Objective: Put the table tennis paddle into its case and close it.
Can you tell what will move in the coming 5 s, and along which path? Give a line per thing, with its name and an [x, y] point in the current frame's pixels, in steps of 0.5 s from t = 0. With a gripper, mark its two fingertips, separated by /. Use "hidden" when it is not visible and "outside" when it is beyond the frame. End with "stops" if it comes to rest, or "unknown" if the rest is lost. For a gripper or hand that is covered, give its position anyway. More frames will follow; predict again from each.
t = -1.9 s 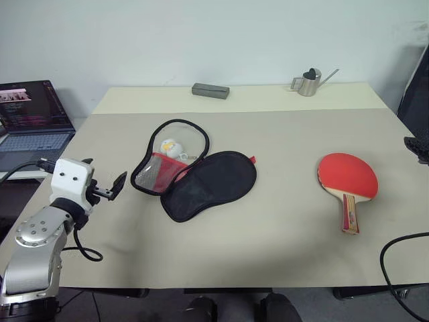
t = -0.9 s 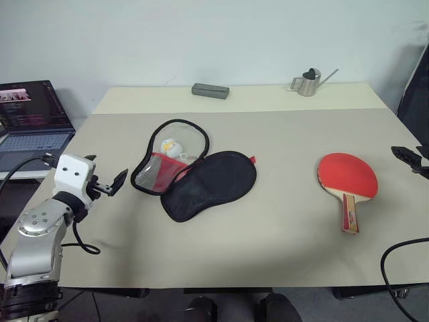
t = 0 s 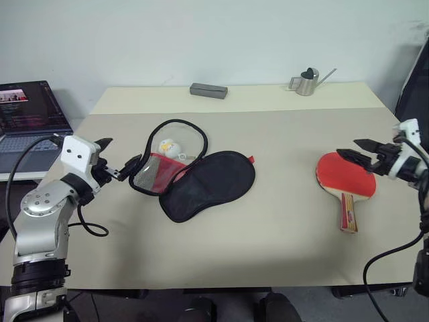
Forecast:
black and red paddle case: [191, 172] [191, 172] [191, 172] [187, 173] [182, 174] [182, 175] [182, 175] [181, 175] [180, 177] [195, 184] [211, 187]
white duck keychain: [170, 149] [170, 149] [170, 149] [167, 150] [165, 150] [165, 150] [165, 150] [164, 150] [164, 150] [172, 151] [179, 156]
left gripper: [113, 139]/[141, 154] [153, 153]/[171, 176] [160, 161]/[173, 184] [166, 162]/[176, 189] [166, 164]/[177, 191] [166, 169]/[177, 197] [165, 170]/[176, 198] [167, 168]/[177, 195] [167, 168]/[177, 196] [168, 173]/[178, 200] [172, 175]/[181, 202]
right gripper: [337, 150]/[353, 141] [268, 162]/[284, 153] [243, 172]/[259, 164] [240, 174]/[254, 163] [243, 172]/[251, 162] [255, 172]/[263, 163] [236, 176]/[249, 167] [232, 180]/[245, 168] [235, 182]/[241, 168] [255, 176]/[258, 170] [269, 168]/[271, 164]

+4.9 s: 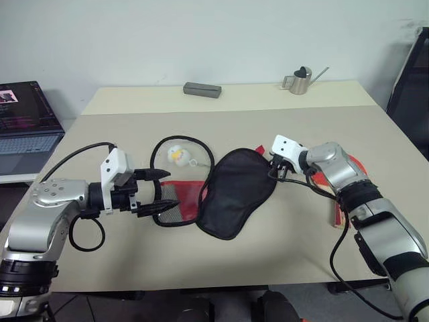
black and red paddle case: [210, 188] [214, 185] [212, 185] [211, 185] [210, 184] [210, 184] [210, 184] [212, 184] [217, 180] [223, 176] [223, 176]
left gripper: [171, 174]/[180, 202] [176, 175]/[184, 203] [178, 175]/[186, 203] [180, 176]/[188, 204] [182, 172]/[188, 201] stops
right gripper: [270, 169]/[272, 165] [265, 162]/[268, 158] [265, 145]/[272, 139] [265, 128]/[275, 121] [268, 159]/[280, 150] [260, 185]/[275, 178] [252, 192]/[268, 185] [249, 191]/[262, 185] [260, 184]/[268, 179] [271, 177]/[273, 173] [267, 172]/[273, 161]

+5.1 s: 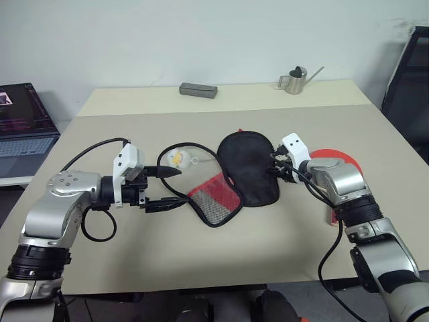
red table tennis paddle: [334, 182] [339, 183] [339, 183] [339, 183] [339, 183] [339, 183] [338, 183] [336, 183] [333, 183] [327, 166] [287, 151]
left gripper: [182, 172]/[188, 201] [188, 172]/[195, 201] [223, 155]/[228, 187] [233, 158]/[235, 190] [232, 160]/[233, 192] [231, 160]/[232, 192] [230, 160]/[231, 192] [228, 159]/[230, 191] [226, 158]/[228, 191] [204, 147]/[210, 178] [189, 143]/[197, 171]
right gripper: [266, 170]/[273, 158] [282, 164]/[300, 150] [309, 186]/[332, 174] [330, 199]/[354, 193] [323, 200]/[350, 199] [322, 201]/[349, 201] [322, 202]/[348, 202] [326, 203]/[345, 202] [329, 203]/[343, 202] [324, 188]/[337, 187] [289, 174]/[301, 172]

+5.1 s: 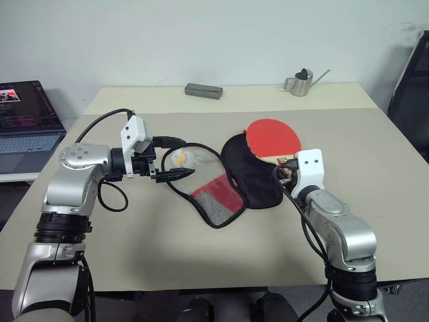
red table tennis paddle: [277, 149] [262, 157] [250, 163] [247, 163] [247, 163] [247, 163] [249, 162] stops
black and red paddle case: [227, 178] [226, 178] [225, 177] [225, 177] [225, 177] [225, 177] [226, 177] [228, 176] [234, 172] [250, 162] [253, 164]
left gripper: [186, 142]/[195, 170] [187, 143]/[196, 171] [187, 144]/[196, 172] [187, 144]/[197, 173] [185, 146]/[195, 175] [169, 156]/[181, 181] [141, 170]/[156, 191] [153, 165]/[169, 183] [187, 152]/[203, 169] [227, 135]/[241, 157] [242, 142]/[256, 162]
right gripper: [281, 172]/[292, 169] [266, 180]/[278, 177] [255, 185]/[267, 182] [251, 185]/[266, 180] [251, 177]/[270, 167] [264, 165]/[281, 151] [275, 173]/[287, 155] [280, 168]/[293, 151] [284, 164]/[299, 148] [292, 163]/[307, 147] [296, 162]/[312, 149]

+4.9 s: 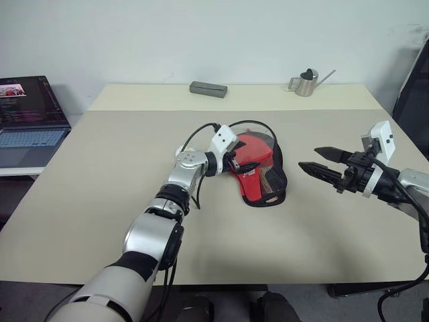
left gripper: [246, 143]/[261, 163] [225, 137]/[238, 158] [204, 131]/[216, 154] [194, 131]/[208, 152] [193, 134]/[207, 155] [192, 135]/[206, 157] [192, 137]/[206, 158] [192, 140]/[206, 162] stops
right gripper: [298, 164]/[314, 150] [288, 157]/[304, 147] [277, 150]/[294, 145] [267, 155]/[282, 150] [261, 159]/[275, 155] [267, 162]/[273, 161] [273, 167]/[277, 166] [271, 167]/[275, 166] [269, 166]/[274, 165] [264, 167]/[269, 166] [265, 170]/[268, 168]

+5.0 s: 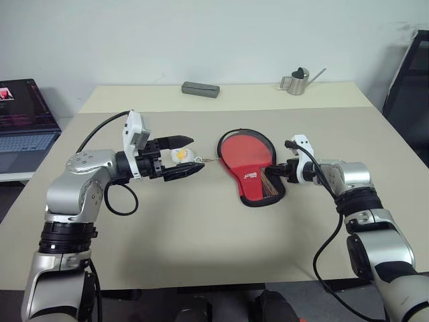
red table tennis paddle: [248, 162] [245, 164] [235, 175] [233, 191] [236, 205] [239, 212] stops
black and red paddle case: [251, 167] [247, 166] [236, 178] [235, 196] [237, 211] [240, 219] stops
white duck keychain: [183, 156] [180, 156] [180, 156] [186, 156] [191, 162] [194, 167] stops
left gripper: [194, 140]/[205, 164] [186, 162]/[196, 187] [180, 181]/[186, 210] [182, 202]/[185, 235] [188, 210]/[187, 244] [191, 211]/[190, 246] [191, 208]/[190, 242] [187, 195]/[190, 226] [176, 176]/[187, 200] [162, 162]/[180, 180] [150, 160]/[170, 178]
right gripper: [265, 170]/[268, 168] [261, 172]/[265, 170] [251, 185]/[255, 182] [248, 206]/[251, 203] [251, 221]/[254, 219] [254, 229]/[258, 226] [254, 232]/[257, 229] [249, 223]/[258, 215] [245, 207]/[261, 192] [227, 192]/[246, 170] [217, 206]/[226, 181]

